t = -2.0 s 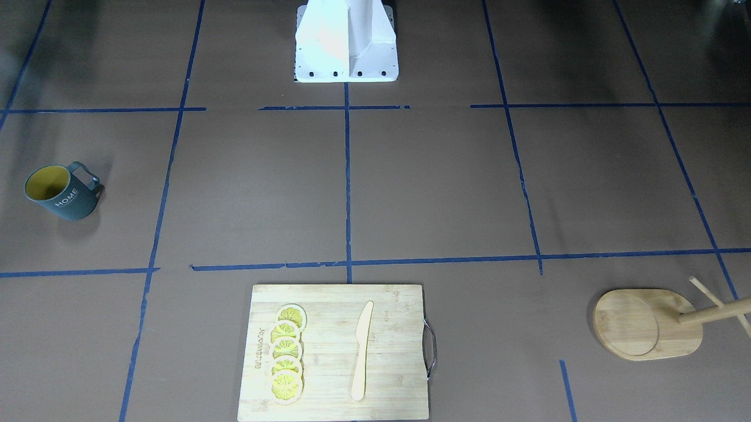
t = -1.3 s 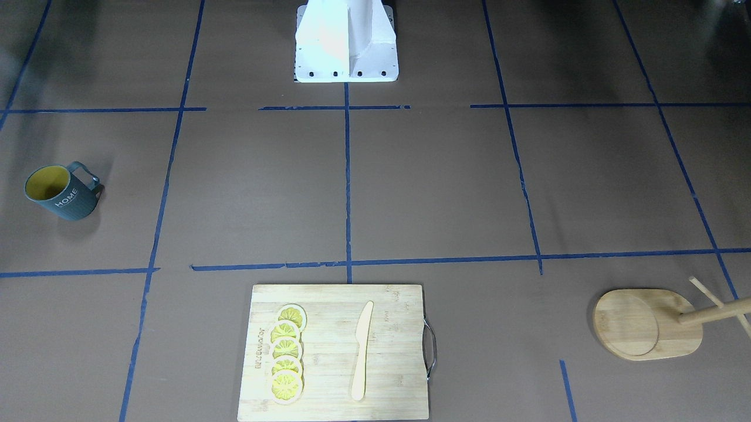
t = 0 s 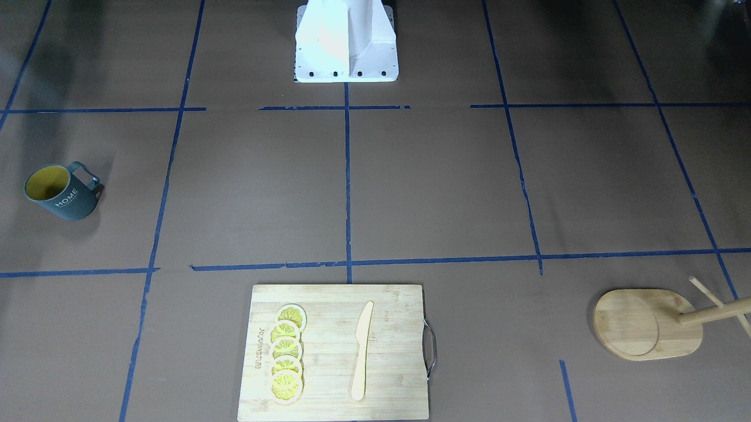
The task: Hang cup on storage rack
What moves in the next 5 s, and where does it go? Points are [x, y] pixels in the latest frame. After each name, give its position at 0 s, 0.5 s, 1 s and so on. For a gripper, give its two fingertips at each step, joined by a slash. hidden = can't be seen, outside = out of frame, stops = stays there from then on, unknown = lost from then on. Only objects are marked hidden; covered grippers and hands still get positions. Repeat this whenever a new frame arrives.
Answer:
blue mug with yellow inside: [63, 192] [63, 192] [64, 192] [80, 192] [96, 191] [177, 198] [279, 208] [339, 214] [349, 213] [353, 211] [357, 210]
robot's left gripper: outside outside outside outside outside outside outside outside outside outside/[746, 123] outside/[732, 129]
robot's right gripper: outside [25, 195]/outside [43, 190]/[1, 197] [48, 190]/[18, 196] [63, 192]/[61, 193] [137, 208]/[135, 208] [254, 209]/[252, 209] [319, 212]/[317, 212] [330, 205]/[327, 205] [341, 202]/[329, 202] [343, 190]/[303, 188]

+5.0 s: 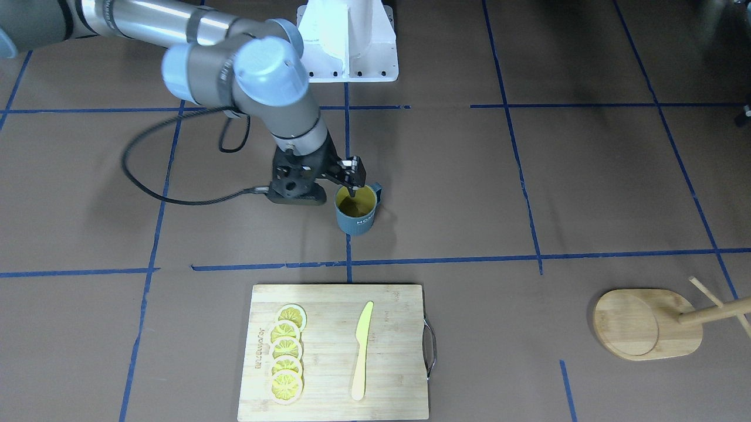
blue mug with yellow inside: [357, 210] [357, 208] [357, 207] [357, 207] [357, 207] [357, 207] [357, 207] [357, 207] [357, 207] [367, 211] [389, 220]
robot's left gripper: outside/[735, 128] [710, 164]/[671, 140] [591, 189]/[558, 156] [467, 192]/[439, 159] [408, 193]/[383, 160] [391, 196]/[366, 165] [387, 202]/[362, 175] [385, 208]/[360, 182] [375, 205]/[357, 185] [364, 197]/[358, 191] [375, 200]/[368, 193]
robot's right gripper: [346, 191]/[308, 190] [235, 174]/[189, 174] [137, 183]/[89, 186] [66, 189]/[15, 193] [48, 193]/outside [49, 192]/outside [51, 189]/[0, 195] stops

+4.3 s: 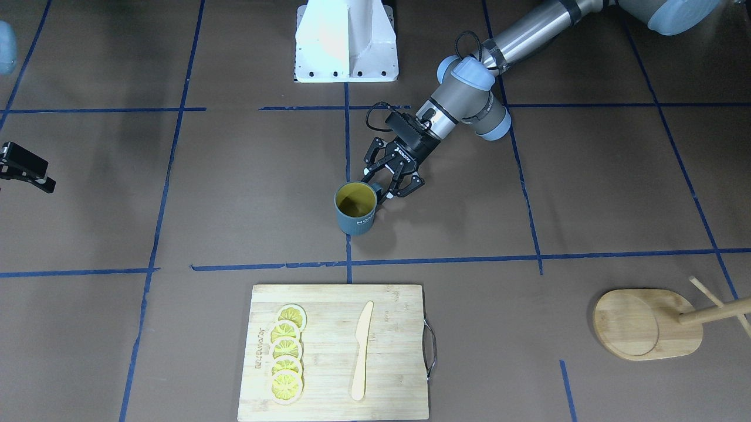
blue mug with yellow inside: [357, 207] [379, 216] [402, 224] [518, 268] [622, 308] [700, 341] [734, 347] [740, 336] [745, 325] [746, 329] [746, 336]
robot's left gripper: [368, 201]/[357, 188] [364, 195]/[358, 189] [411, 211]/[403, 204] [497, 242]/[494, 236] [616, 281]/[626, 280] [708, 312]/[727, 313] outside outside outside outside outside

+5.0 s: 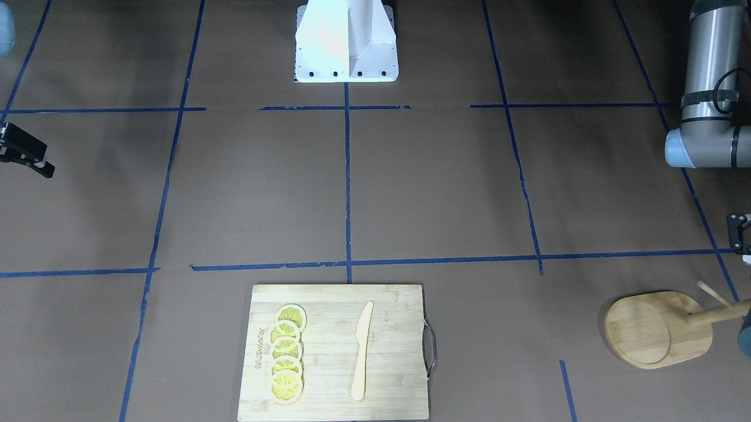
robot's left gripper: outside [738, 271]/outside [681, 237]/[732, 220] [694, 241]/[682, 222] [736, 243]/[695, 227] outside/[732, 220] outside/[744, 209] outside/[747, 186] outside outside outside
robot's right gripper: [50, 174]/outside [49, 172]/outside [48, 172]/outside [46, 171]/outside [45, 170]/outside [35, 170]/outside outside outside outside outside outside

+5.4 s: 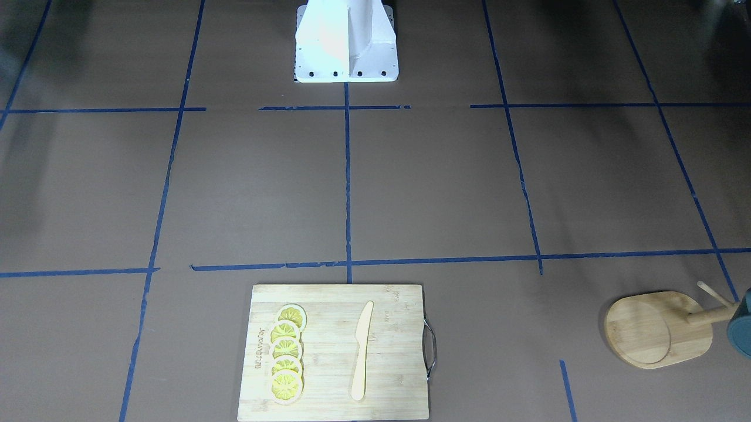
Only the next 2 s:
robot's left gripper: outside outside outside/[735, 156] outside/[733, 150] outside/[734, 146]

